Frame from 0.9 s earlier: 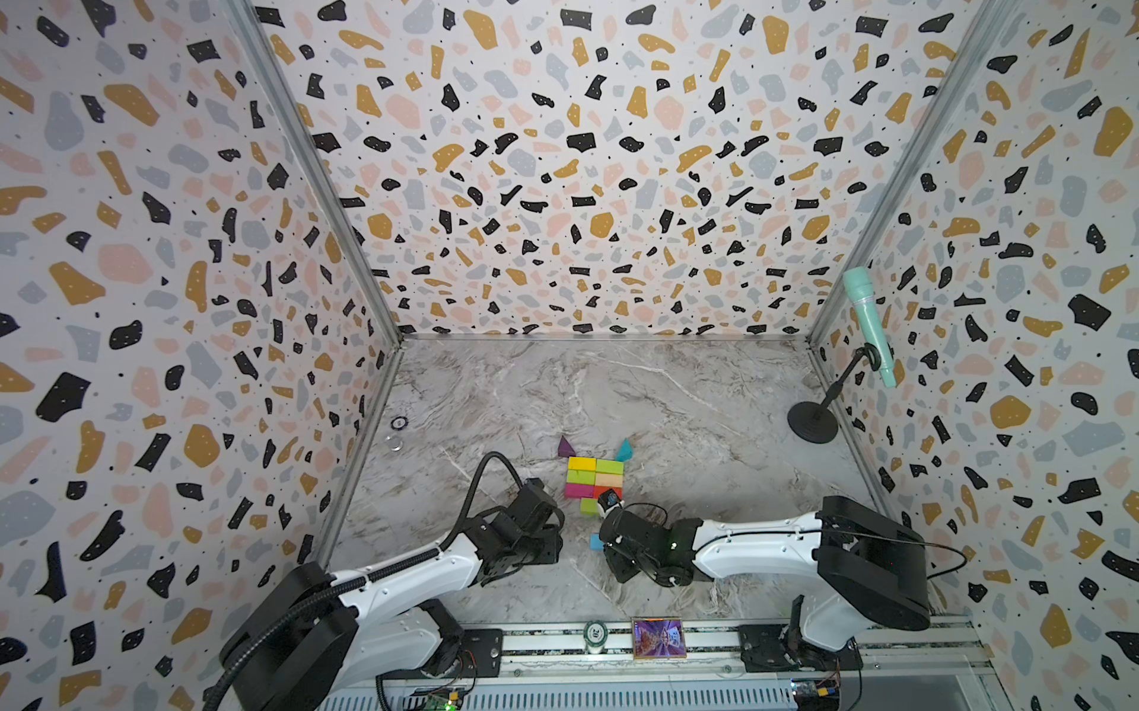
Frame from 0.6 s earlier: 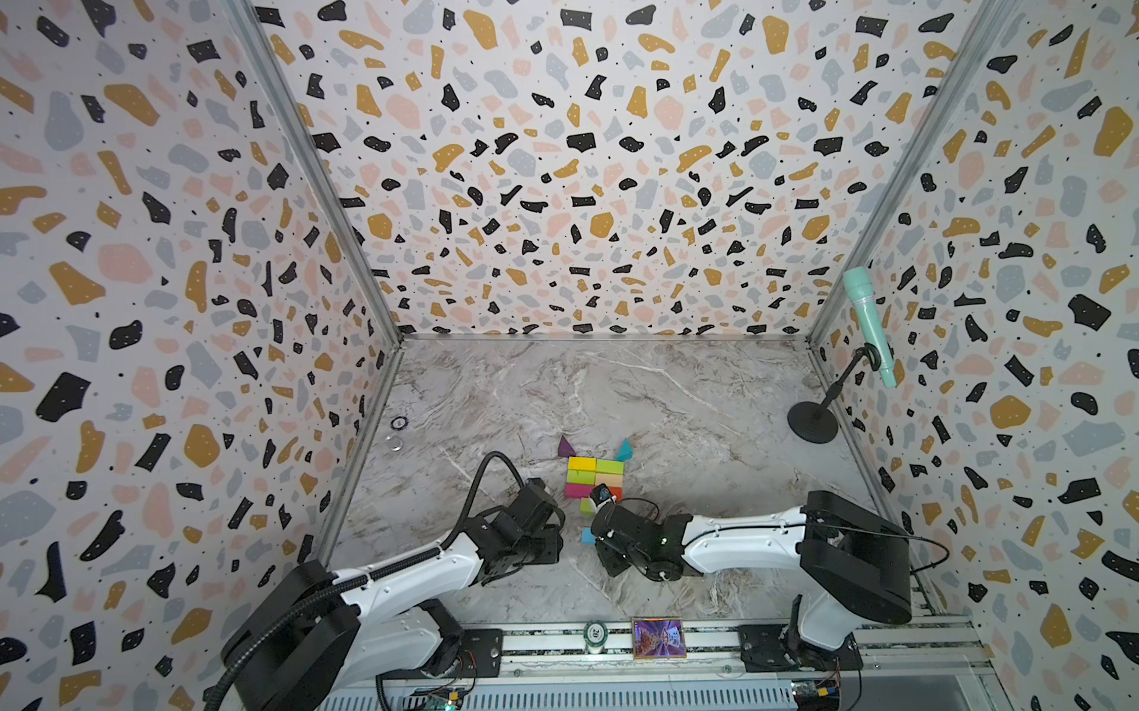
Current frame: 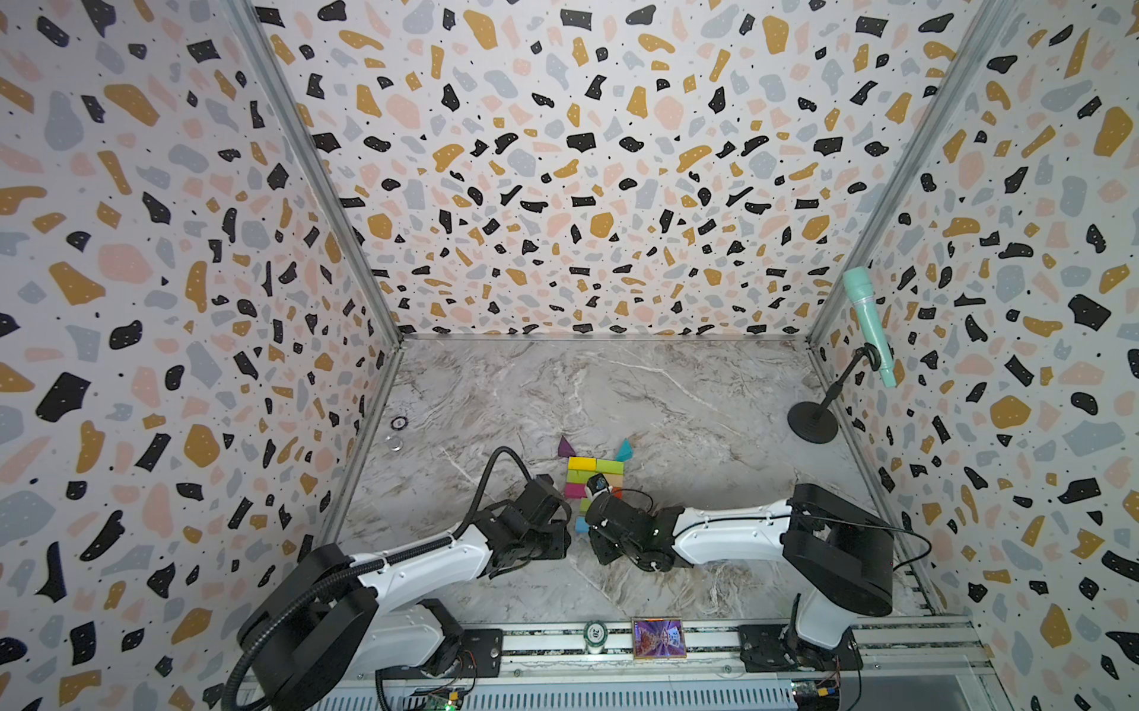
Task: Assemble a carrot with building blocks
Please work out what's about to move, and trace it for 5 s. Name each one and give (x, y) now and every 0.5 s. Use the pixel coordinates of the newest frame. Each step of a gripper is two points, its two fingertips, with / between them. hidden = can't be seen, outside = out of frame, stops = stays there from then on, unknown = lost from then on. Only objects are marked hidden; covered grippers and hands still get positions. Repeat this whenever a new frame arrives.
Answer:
robot's left gripper: (554, 542)/(570, 542) (562, 532)/(570, 532) (565, 526)/(571, 526) (567, 526)/(571, 526) (571, 522)/(575, 522) (571, 522)/(575, 522) (571, 521)/(575, 521) (571, 517)/(574, 517) (529, 478)/(555, 472) (453, 418)/(503, 401) (398, 441)/(447, 419)
robot's right gripper: (592, 535)/(606, 528) (593, 531)/(608, 525) (593, 531)/(608, 525) (593, 530)/(608, 525) (593, 530)/(608, 525) (593, 530)/(608, 524) (593, 530)/(608, 524) (597, 532)/(617, 525) (615, 490)/(639, 484) (724, 412)/(759, 418) (752, 429)/(789, 437)

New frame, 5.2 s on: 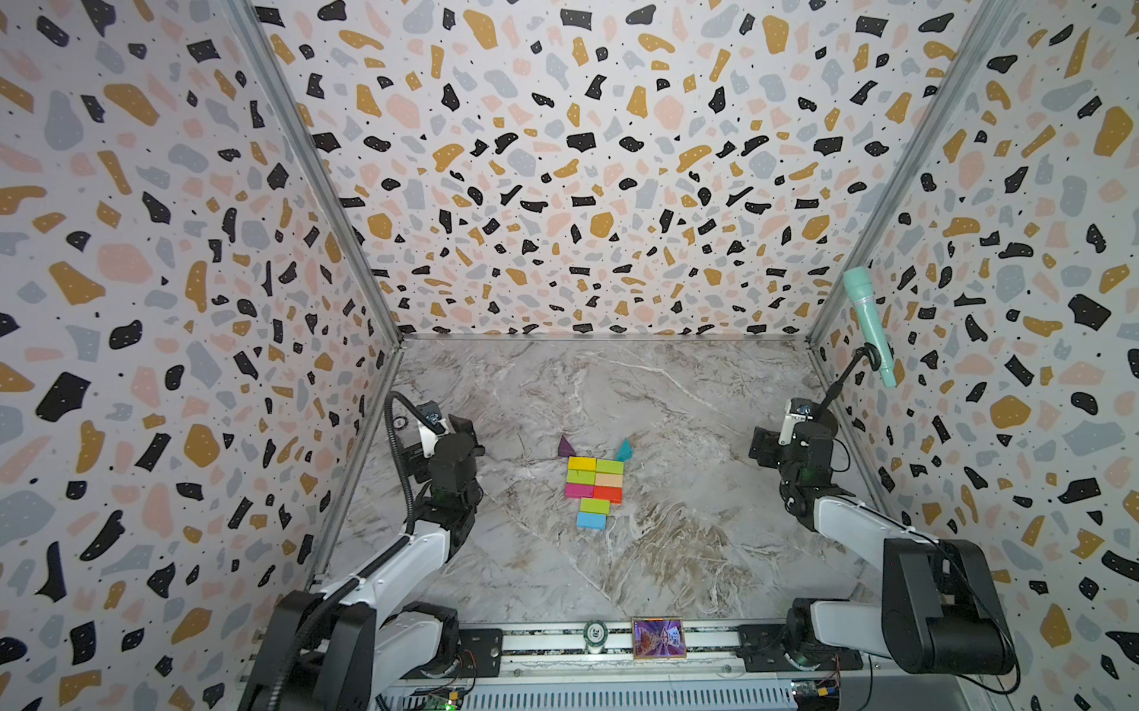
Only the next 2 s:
robot's left gripper: (398, 438)/(447, 418) (406, 449)/(455, 433) (423, 456)/(470, 444) stops
robot's right gripper: (757, 429)/(794, 436) (758, 432)/(796, 437) (748, 427)/(786, 429) (733, 441)/(775, 438) (732, 438)/(775, 435)

